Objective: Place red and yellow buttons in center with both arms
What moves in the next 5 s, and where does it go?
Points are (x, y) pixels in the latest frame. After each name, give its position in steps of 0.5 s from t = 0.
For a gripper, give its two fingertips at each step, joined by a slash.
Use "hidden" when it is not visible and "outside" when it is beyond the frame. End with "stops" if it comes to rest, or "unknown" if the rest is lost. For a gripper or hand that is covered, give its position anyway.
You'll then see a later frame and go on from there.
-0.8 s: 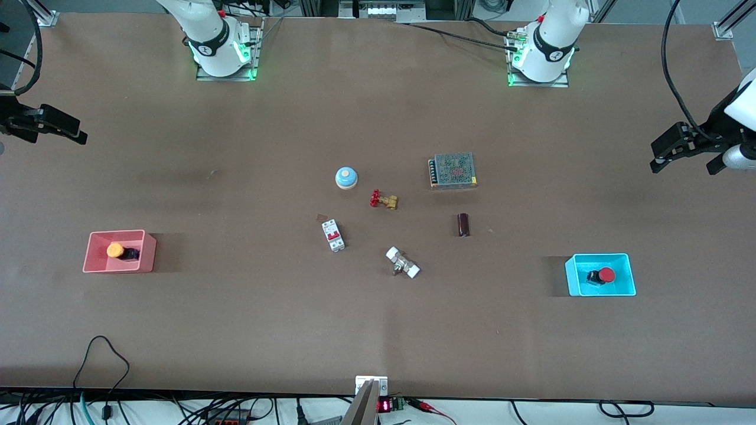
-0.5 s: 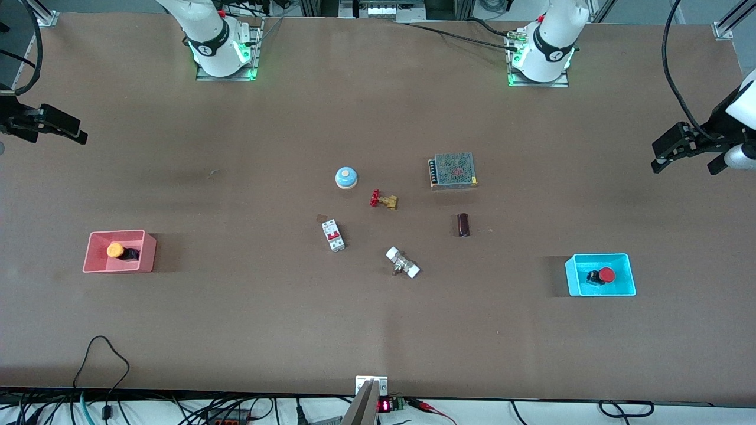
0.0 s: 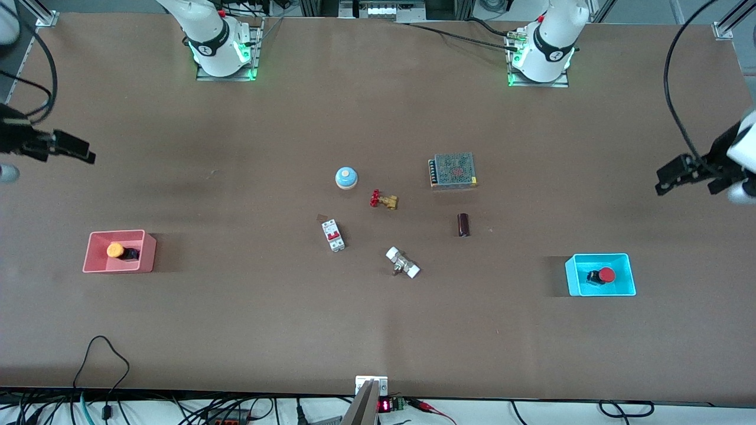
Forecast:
yellow push button: (122, 251) (122, 251) (122, 251) (122, 251) (122, 251) (122, 251) (120, 252) (117, 255) (122, 247) (158, 237) (230, 230)
red push button: (601, 276) (601, 276) (601, 276) (601, 276) (603, 277) (610, 279) (611, 272) (585, 263) (526, 257) (488, 255) (487, 259)
robot's left gripper: (658, 193)/(707, 192) (618, 241)/(659, 240) (598, 266)/(634, 265) (590, 274)/(623, 273) (597, 275)/(615, 274) (602, 277)/(617, 277) (617, 270)/(634, 269) (578, 259)/(595, 258) (516, 251)/(532, 248) (490, 258)/(504, 254) (487, 260)/(501, 256)
robot's right gripper: (48, 158)/(91, 160) (70, 216)/(109, 218) (78, 248)/(114, 246) (90, 250)/(125, 247) (98, 250)/(132, 247) (105, 249)/(138, 246) (113, 250)/(133, 248) (115, 251)/(129, 250) (90, 247)/(106, 246) (156, 234)/(172, 231) (223, 227)/(238, 224)

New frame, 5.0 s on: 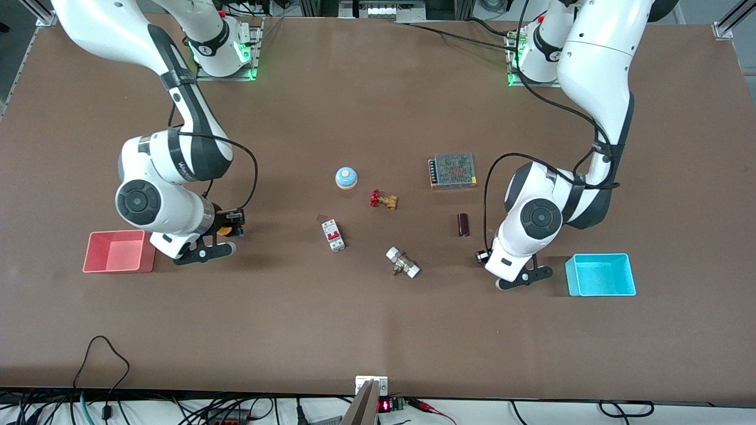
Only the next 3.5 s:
yellow push button: (229, 230) (243, 223) (248, 221) stops
robot's left gripper: (488, 260)/(501, 256) (485, 264)/(506, 258) (512, 273)/(543, 264) (546, 261)/(582, 253) (581, 240)/(624, 235) (631, 201)/(679, 200) (655, 166)/(707, 165) (657, 161)/(708, 159)
robot's right gripper: (221, 227)/(237, 224) (235, 219)/(249, 218) (244, 218)/(258, 216) (221, 228)/(255, 229) (145, 230)/(185, 235) (87, 216)/(131, 221) (28, 184)/(76, 189) (30, 162)/(78, 163)

